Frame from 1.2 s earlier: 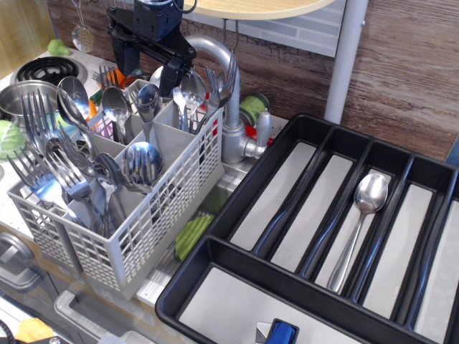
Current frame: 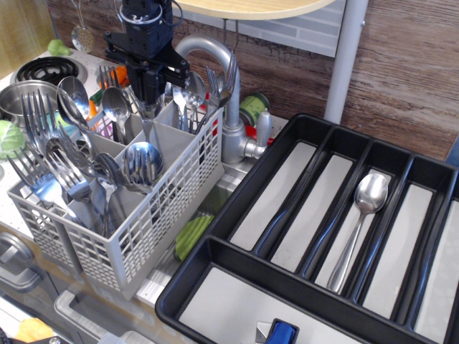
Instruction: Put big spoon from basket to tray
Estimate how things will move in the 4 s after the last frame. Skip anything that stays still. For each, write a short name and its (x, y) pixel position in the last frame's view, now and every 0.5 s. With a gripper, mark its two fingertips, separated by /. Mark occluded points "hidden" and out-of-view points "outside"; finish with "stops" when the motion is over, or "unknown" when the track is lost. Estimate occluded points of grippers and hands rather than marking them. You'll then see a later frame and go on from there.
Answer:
big silver spoon: (135, 136) (136, 128) (128, 79) (169, 61) (241, 76) (298, 106) (337, 142) (366, 175) (364, 182)
black robot gripper: (144, 101)/(151, 105) (148, 90)/(156, 93) (152, 37)/(159, 39) outside (317, 12)/(328, 15) (340, 38)/(351, 40) (368, 76)/(380, 78) (386, 109)/(398, 110) (379, 119)/(391, 120)

